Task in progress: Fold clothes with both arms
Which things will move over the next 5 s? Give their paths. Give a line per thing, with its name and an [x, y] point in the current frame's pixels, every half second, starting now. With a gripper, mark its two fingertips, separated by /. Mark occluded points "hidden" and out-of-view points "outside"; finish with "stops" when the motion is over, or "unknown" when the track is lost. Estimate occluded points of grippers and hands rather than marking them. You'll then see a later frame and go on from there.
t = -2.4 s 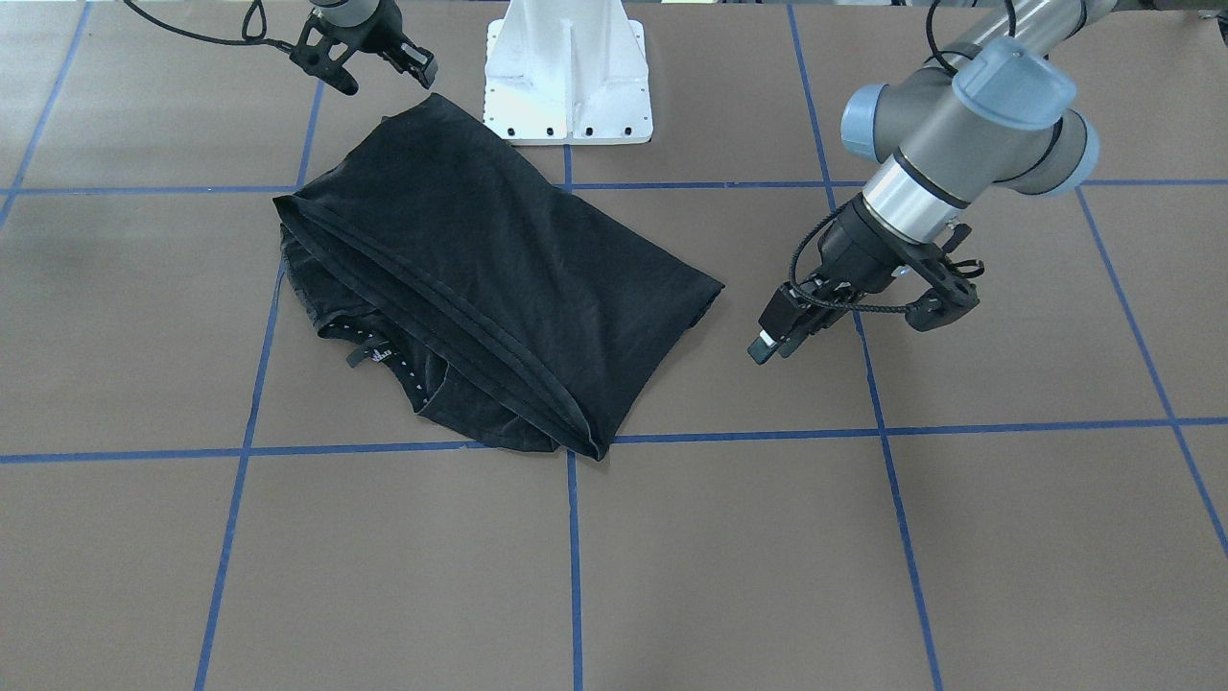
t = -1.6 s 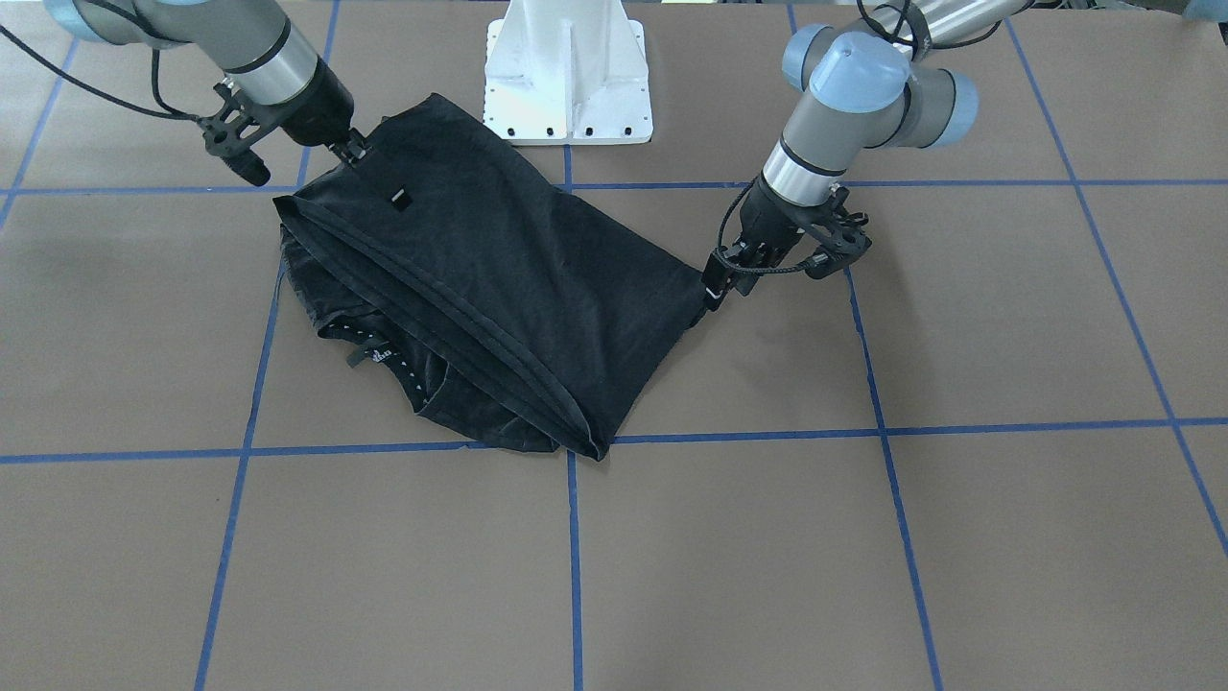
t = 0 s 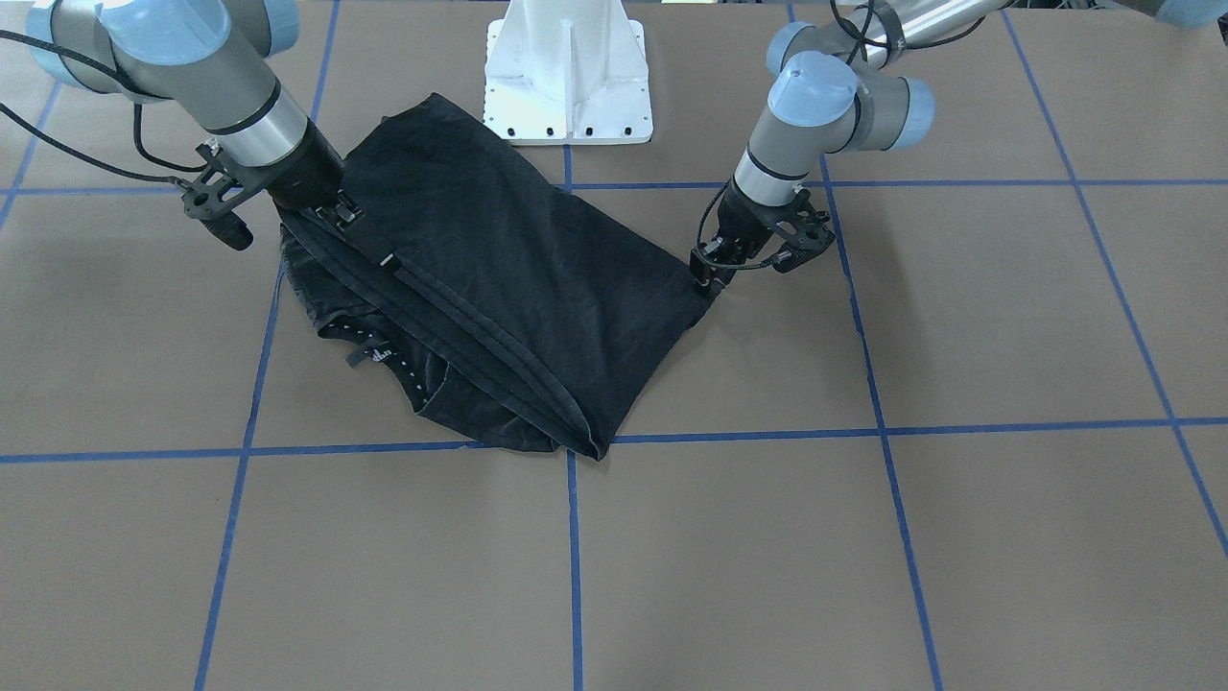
black T-shirt: [487, 280] [500, 309] [513, 339] [539, 391] [556, 427] stops
robot's left gripper: [721, 287]/[702, 296] [721, 309]/[721, 309] [731, 402]/[730, 402] [745, 548]/[743, 549] [736, 607]/[734, 607] [793, 580]/[743, 574] [872, 482]/[804, 464] [950, 424]/[881, 408] [980, 405]/[910, 393] stops
robot's right gripper: [393, 270]/[354, 235] [393, 270]/[354, 235] [389, 273]/[351, 237] [379, 283]/[342, 247] [398, 297]/[360, 262] [450, 296]/[404, 268] [493, 262]/[435, 250] [491, 230]/[431, 241] [478, 226]/[442, 240] [478, 229]/[450, 241] [477, 234]/[458, 243]

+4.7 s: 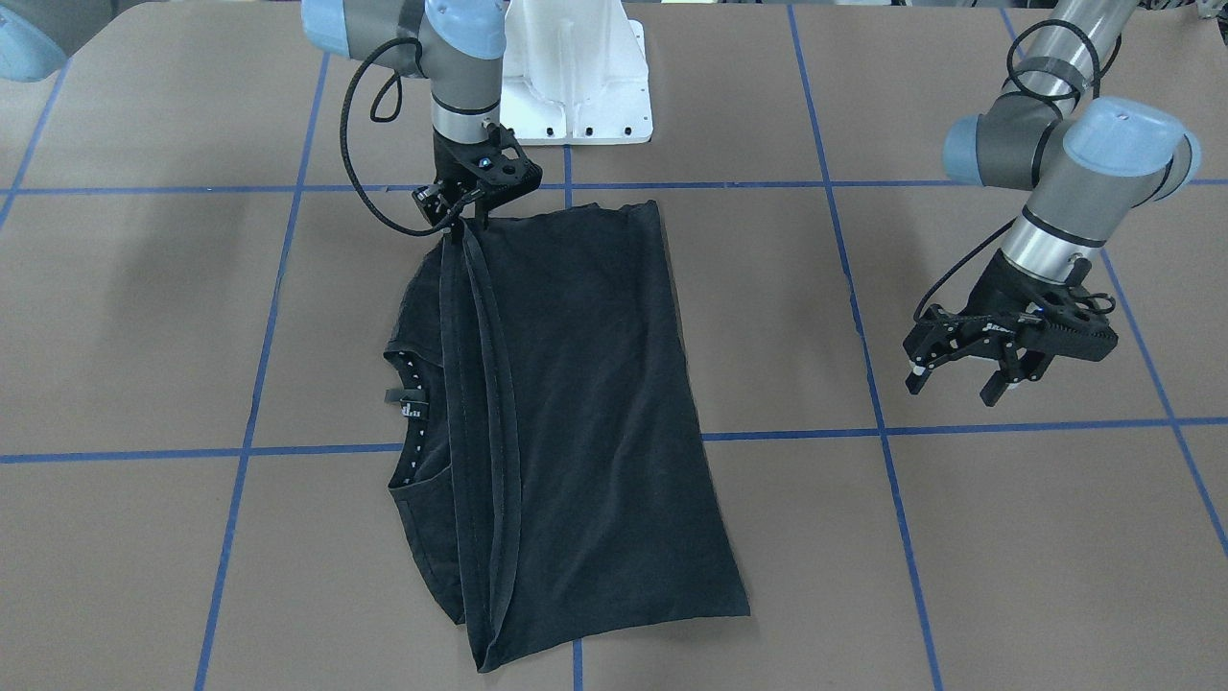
robot's right gripper: [480, 229]/[451, 243] [476, 236]/[459, 244] [472, 238]/[463, 243] [447, 236]/[447, 236] [431, 217]/[431, 217] [431, 220]/[427, 221] [468, 225]/[421, 222] [460, 244]/[420, 224] [450, 256]/[414, 234] [447, 261]/[413, 240] [435, 257]/[423, 250]

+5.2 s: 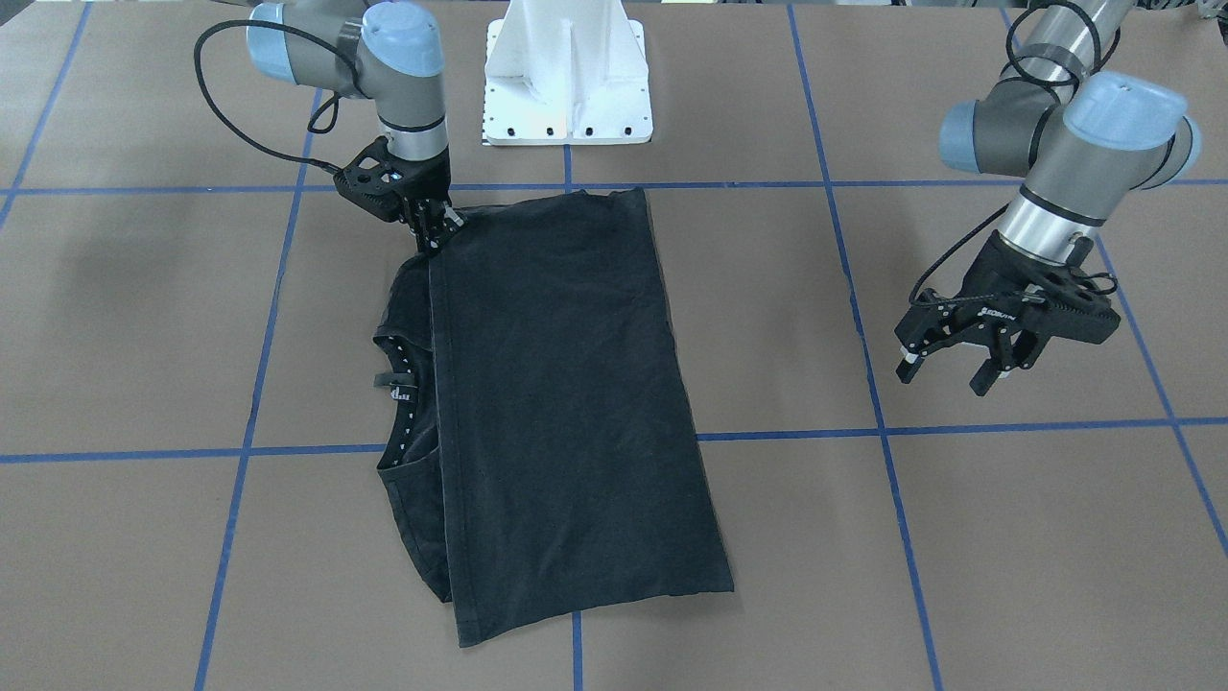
black T-shirt: [545, 411] [545, 411] [543, 409] [539, 404] [533, 397] [531, 394] [530, 392] [530, 392] [530, 392] [530, 392] [529, 378]
robot's left gripper: [972, 392]/[903, 380] [966, 387]/[899, 378] [875, 336]/[828, 339] [742, 247]/[706, 255] [686, 204]/[655, 213] [661, 182]/[633, 190] [648, 176]/[625, 183] [645, 178]/[624, 185] [642, 179]/[623, 185] [636, 181]/[623, 185] [628, 187]/[628, 187]
robot's right gripper: [431, 252]/[430, 252] [430, 243]/[429, 243] [427, 233]/[426, 232] [423, 227]/[422, 227] [417, 215]/[417, 214] stops

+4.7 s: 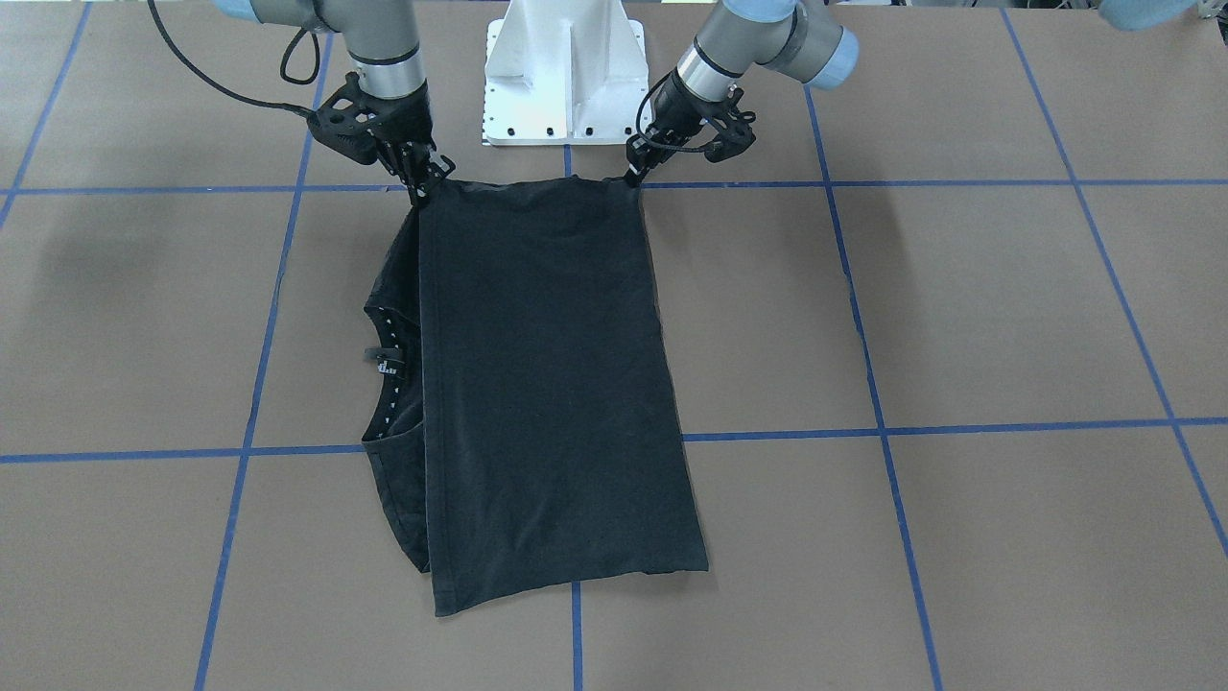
black T-shirt: [530, 392] [529, 372] [528, 352] [528, 353] [530, 378] [531, 404] [533, 420] [537, 431] [540, 442] stops
robot's left gripper: [631, 184]/[627, 186] [627, 183]/[626, 184] [625, 139]/[625, 140] [621, 118]/[621, 118] [650, 226]/[649, 226] [673, 322]/[672, 322] [684, 431]/[684, 432] [773, 561]/[745, 574] [808, 549]/[750, 571] [895, 473]/[823, 468] [1089, 395]/[1005, 370]
robot's right gripper: [421, 207]/[421, 206] [421, 207]/[420, 206] [412, 192]/[411, 192] [405, 181]/[404, 180] [412, 262]/[411, 262] [405, 342]/[404, 341] [411, 427]/[409, 426] [395, 564]/[363, 543] [379, 573]/[316, 539] [234, 545]/[157, 529] outside

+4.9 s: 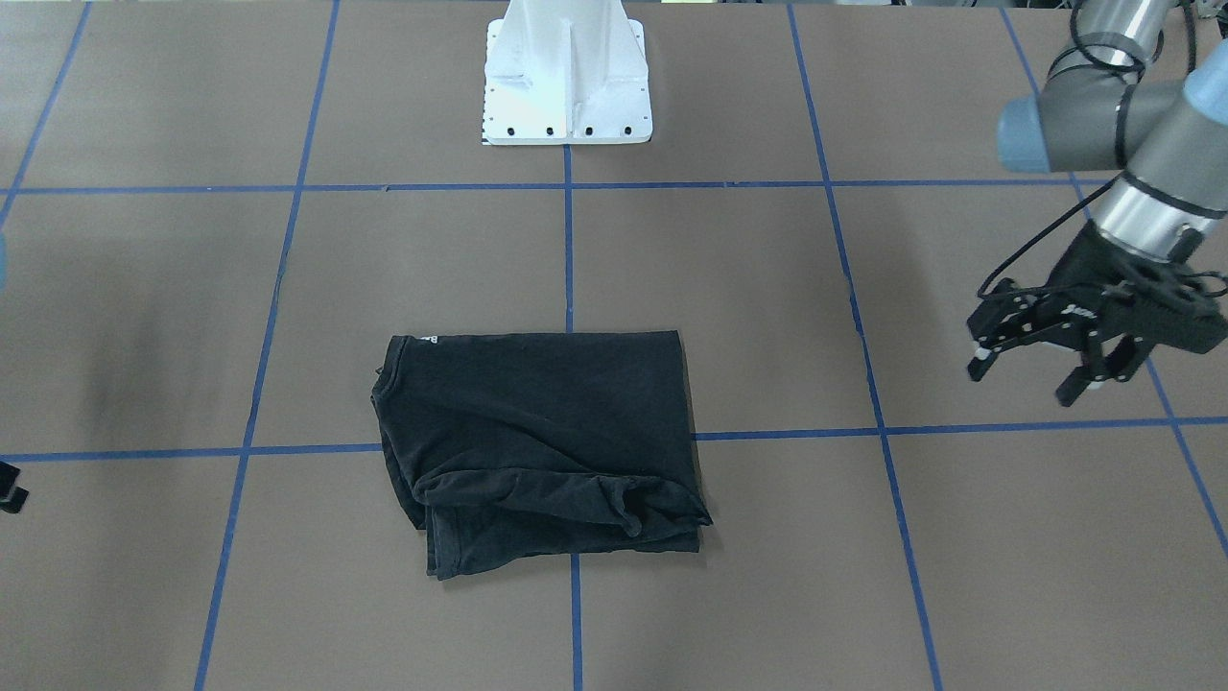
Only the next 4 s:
robot's left gripper: [1060, 402]/[977, 378] outside/[1188, 313] outside outside outside outside stops
robot's right gripper: [21, 499]/outside outside outside outside outside outside outside outside outside

